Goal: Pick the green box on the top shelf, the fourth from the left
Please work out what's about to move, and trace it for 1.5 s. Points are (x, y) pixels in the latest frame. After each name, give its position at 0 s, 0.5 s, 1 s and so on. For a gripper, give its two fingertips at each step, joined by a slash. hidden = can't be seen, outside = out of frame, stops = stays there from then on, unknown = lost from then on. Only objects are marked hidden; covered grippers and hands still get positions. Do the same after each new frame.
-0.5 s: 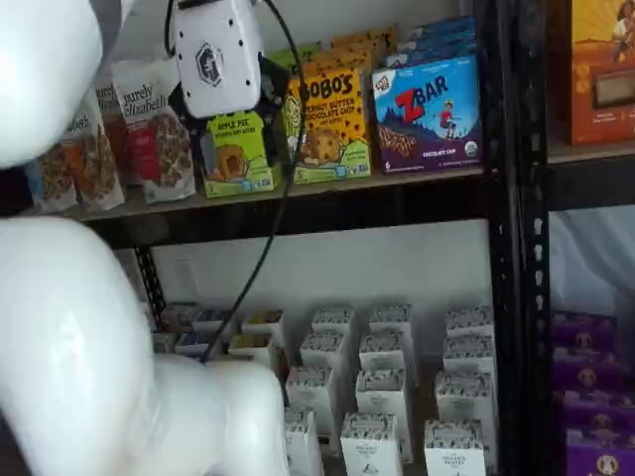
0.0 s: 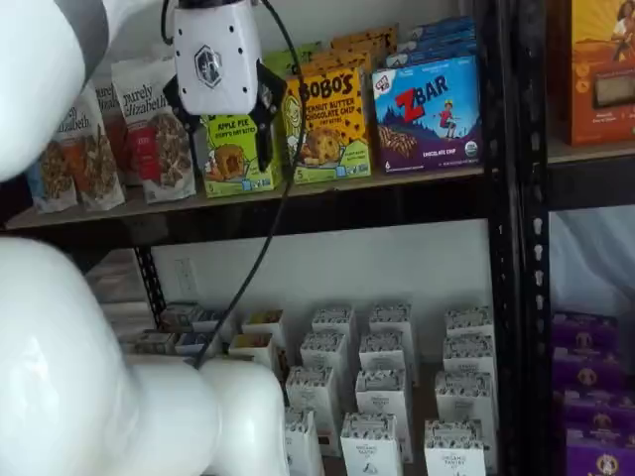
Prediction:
white gripper with black fingers: (197, 176)/(263, 172) (193, 171)/(257, 167) (193, 160)/(252, 155) (195, 149)/(247, 141)

